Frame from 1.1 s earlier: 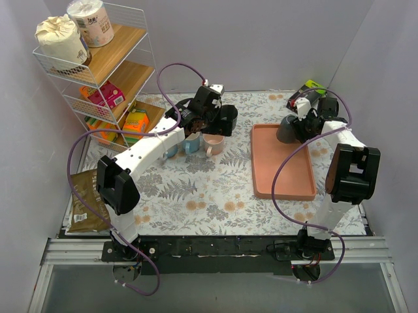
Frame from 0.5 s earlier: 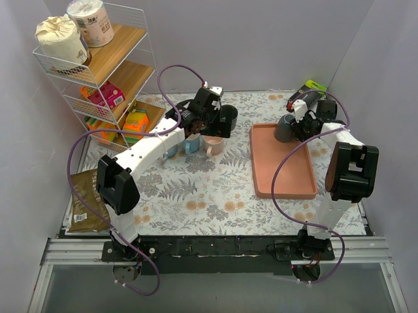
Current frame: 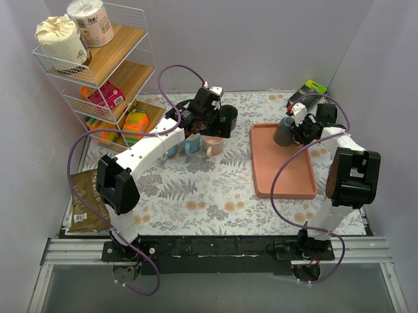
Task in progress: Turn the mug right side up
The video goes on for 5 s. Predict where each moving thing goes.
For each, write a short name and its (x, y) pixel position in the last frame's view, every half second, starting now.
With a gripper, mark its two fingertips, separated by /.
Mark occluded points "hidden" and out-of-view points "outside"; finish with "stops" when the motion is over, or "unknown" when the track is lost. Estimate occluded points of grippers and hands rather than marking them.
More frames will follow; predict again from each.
grey-blue mug: (285, 132) (287, 116) (289, 93) (279, 93) (269, 96) (264, 96) (261, 99) (260, 102) (259, 104) (258, 110) (240, 123)
robot's left gripper: (206, 131)/(229, 134) (208, 131)/(231, 135) (224, 132)/(244, 136) (242, 123)/(257, 123) (245, 125)/(255, 123) (249, 123)/(252, 121) (250, 123)/(252, 122) (249, 121)/(250, 120) (249, 122)/(250, 122) (246, 126)/(248, 126) (234, 132)/(237, 132)
robot's right gripper: (297, 138)/(297, 137) (295, 125)/(297, 125) (292, 103)/(293, 103) (259, 115)/(259, 116) (259, 110)/(259, 111) (256, 111)/(257, 112) (254, 115)/(254, 115) (253, 118)/(253, 118) (252, 119)/(252, 120) (252, 124)/(254, 128) (265, 146)/(271, 155)

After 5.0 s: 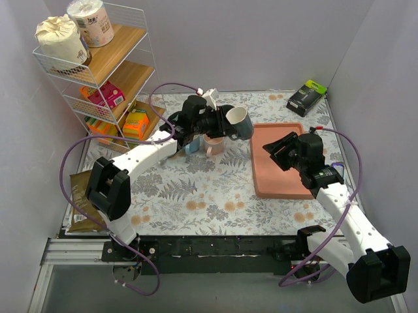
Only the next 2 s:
grey-blue mug: (240, 123) (238, 129) (237, 135) (236, 140) (236, 140)
robot's left gripper: (234, 132)/(237, 131) (233, 145)/(236, 145) (229, 149)/(233, 149) (225, 148)/(242, 150) (209, 129)/(233, 132)
robot's right gripper: (265, 146)/(271, 154) (272, 152)/(278, 161) (272, 153)/(279, 162) (274, 153)/(281, 162) (285, 134)/(297, 145)

